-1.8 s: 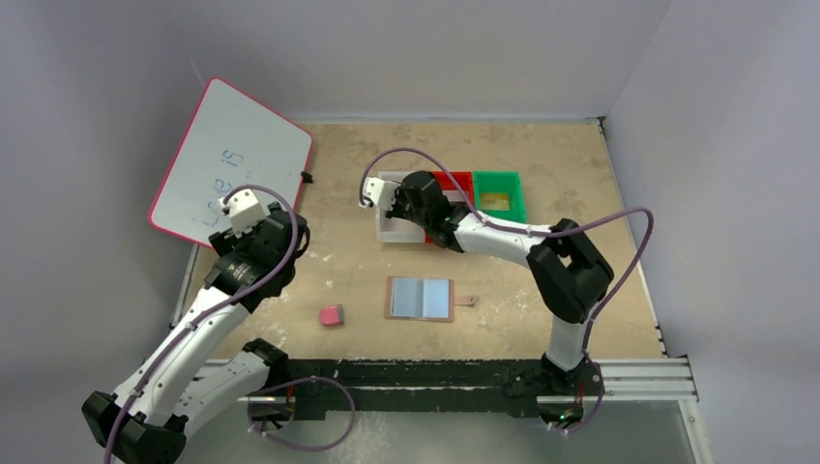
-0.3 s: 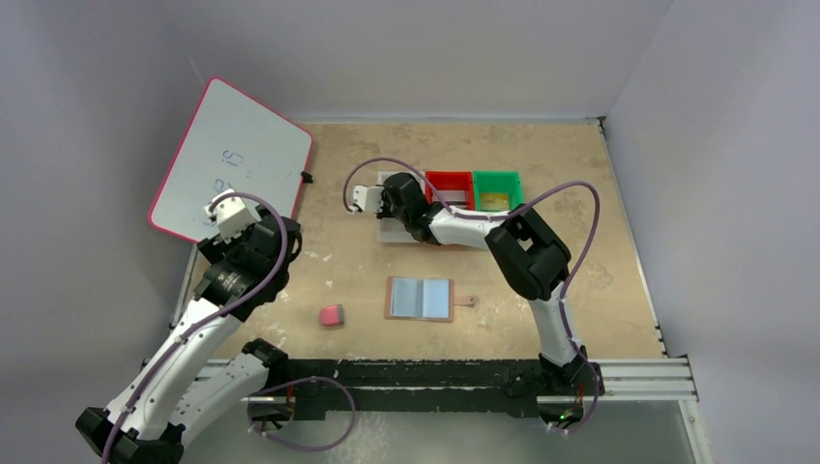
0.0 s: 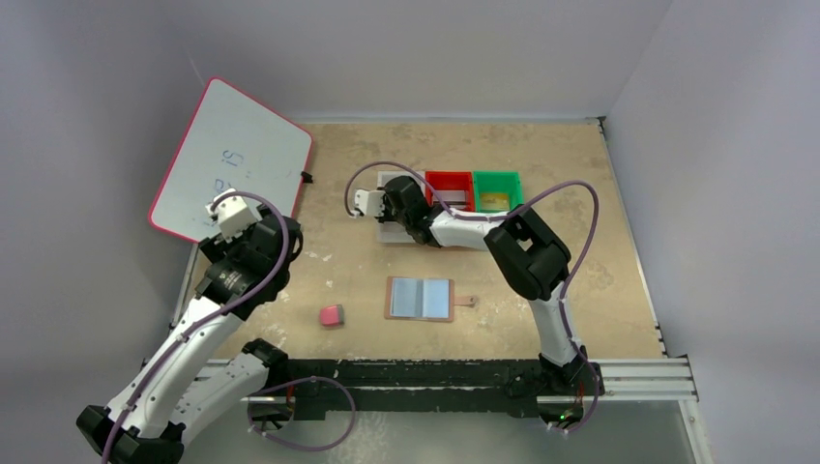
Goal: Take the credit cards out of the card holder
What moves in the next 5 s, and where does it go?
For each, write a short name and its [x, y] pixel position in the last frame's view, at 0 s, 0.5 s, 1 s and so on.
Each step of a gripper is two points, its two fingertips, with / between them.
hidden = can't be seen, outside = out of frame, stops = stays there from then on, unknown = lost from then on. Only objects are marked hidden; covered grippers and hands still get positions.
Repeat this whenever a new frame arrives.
robot's right gripper: [399, 199]/[400, 191] [400, 203]/[402, 189] [402, 203]/[404, 186] [402, 204]/[406, 185] [399, 188]/[419, 161] [410, 234]/[441, 229] [401, 291]/[426, 292] [392, 292]/[417, 292] stops

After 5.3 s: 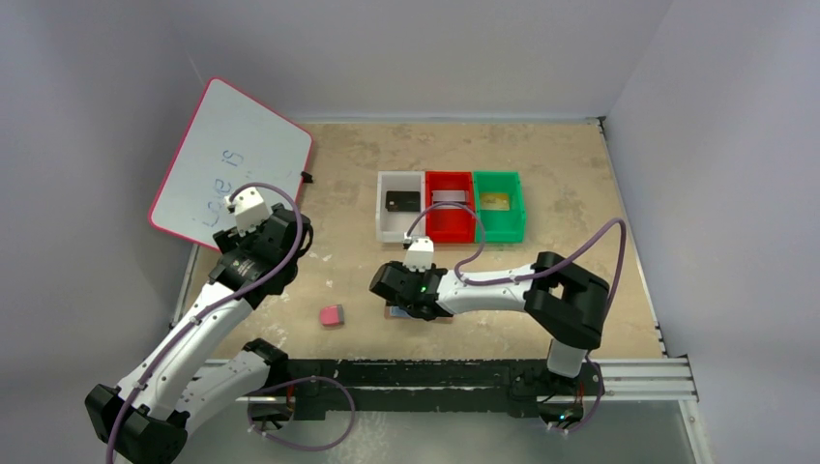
brown card holder with blue sleeves: [420, 299] [419, 298] [416, 298] [416, 301] [421, 299] [426, 297] [433, 296] [437, 296] stops
black credit card: hidden hidden hidden [399, 302] [404, 301] [408, 300] [415, 299] [417, 299] stops
robot's left gripper: [239, 251]/[276, 234] [239, 251]/[276, 233] [241, 251]/[277, 233] [291, 249]/[323, 237] [372, 273]/[396, 268] [401, 290]/[424, 285] [411, 291]/[434, 284] [419, 280]/[438, 270] [417, 282]/[438, 271] [427, 284]/[446, 272] [433, 282]/[451, 270]
robot's right gripper: [396, 292]/[416, 293] [397, 290]/[414, 291] [403, 290]/[412, 290] [408, 292]/[414, 293] [413, 292]/[418, 293] [418, 291]/[423, 293] [424, 288]/[429, 291] [426, 290]/[431, 293] [428, 290]/[434, 293] [429, 290]/[435, 294] [431, 287]/[441, 293]

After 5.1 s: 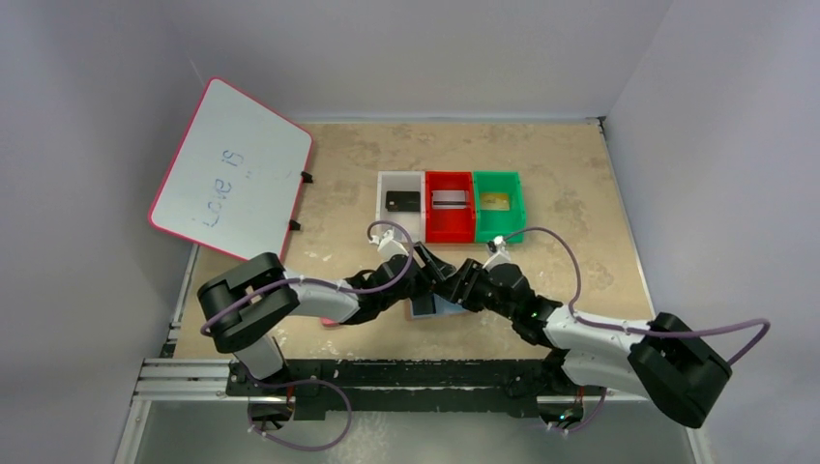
robot's left gripper: [436, 281]/[454, 269] [450, 284]/[468, 274] [440, 279]/[461, 269] [396, 280]/[419, 270] [392, 285]/[415, 277] [406, 290]/[425, 285] [412, 291]/[425, 288] [412, 291]/[419, 290] stops
robot's right gripper: [433, 288]/[445, 293] [455, 287]/[462, 290] [457, 292]/[463, 295] [440, 284]/[449, 287] [430, 298]/[438, 300] [428, 296]/[434, 298] [429, 294]/[434, 296] [433, 293]/[436, 294] [434, 293]/[435, 294] [440, 294]/[440, 294] [449, 294]/[449, 294]

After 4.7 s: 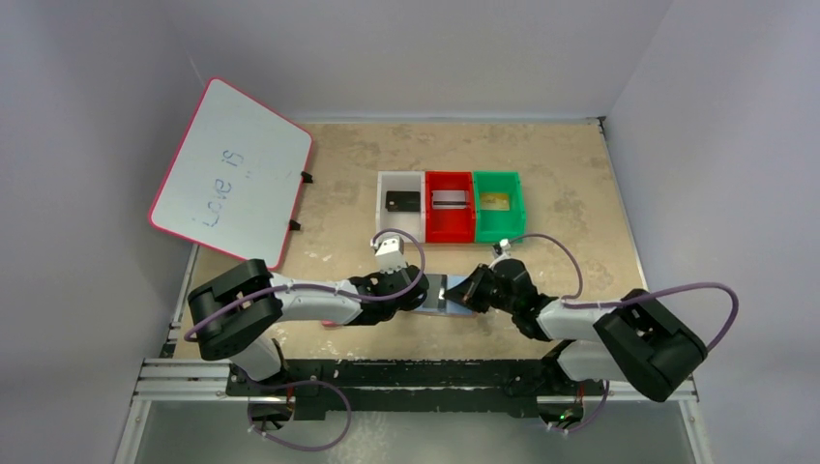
black credit card: [434, 292] [440, 294] [441, 295] [446, 292] [451, 295] [452, 295] [452, 295] hidden hidden hidden hidden
robot's left gripper: [413, 291]/[415, 291] [414, 292]/[419, 291] [426, 298]/[430, 298] [422, 298]/[423, 298] [414, 293]/[419, 293] [442, 288]/[451, 287] [440, 298]/[444, 297] [440, 299]/[442, 299] [438, 299]/[440, 299] stops
robot's right gripper: [445, 293]/[445, 293] [449, 296]/[449, 296] [448, 296]/[448, 296] [456, 292]/[456, 292] [464, 295]/[464, 295] [463, 295]/[463, 295] [461, 294]/[462, 295] [455, 291]/[459, 294] [450, 285]/[456, 289] [449, 286]/[453, 287] [446, 288]/[446, 288]

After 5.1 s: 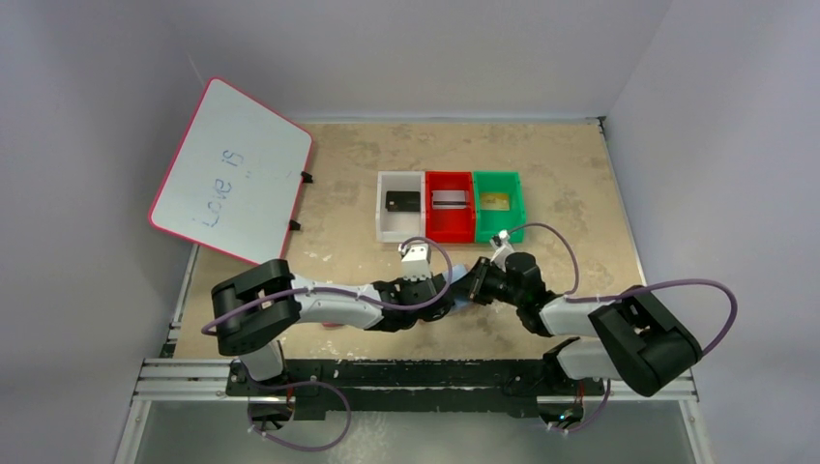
black credit card: hidden hidden hidden [457, 279] [458, 284] [457, 277] [454, 265] [450, 241] [448, 223] hidden hidden
robot's left gripper: [431, 300]/[433, 300] [430, 300]/[432, 300] [430, 300]/[432, 300] [412, 297]/[423, 296] [415, 298]/[426, 297] [421, 297]/[424, 297] [403, 298]/[416, 297] [341, 248]/[370, 240] [269, 248]/[303, 235] [250, 251]/[284, 235] [246, 251]/[281, 234]
robot's right gripper: [445, 289]/[446, 290] [440, 301]/[441, 302] [443, 296]/[443, 296] [456, 281]/[456, 281] [460, 292]/[460, 292] [459, 291]/[459, 291] [457, 281]/[457, 281] [454, 245]/[454, 245] [434, 218]/[434, 218] [409, 202]/[409, 202] [404, 201]/[404, 201]

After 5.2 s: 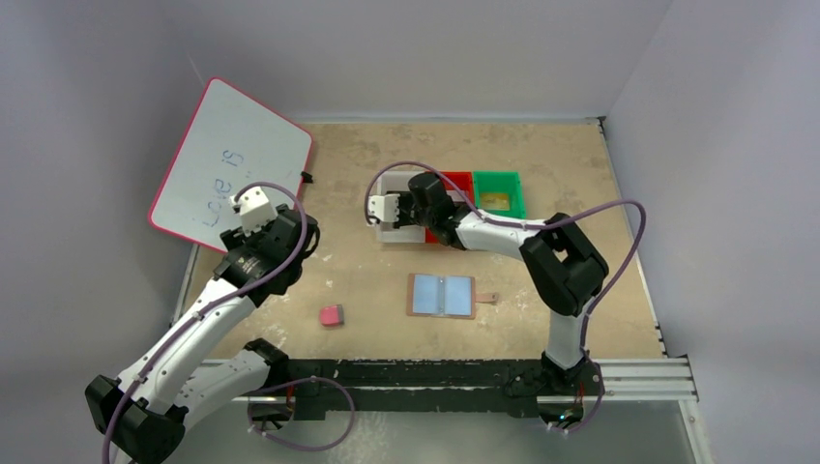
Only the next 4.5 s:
robot's right gripper: [403, 199]/[403, 199] [404, 194]/[404, 194] [404, 193]/[404, 191] [409, 201]/[408, 196] [406, 172]/[406, 171] [402, 207]/[402, 207] [405, 219]/[405, 219] [405, 214]/[405, 214] [406, 206]/[406, 206] [403, 203]/[408, 201]

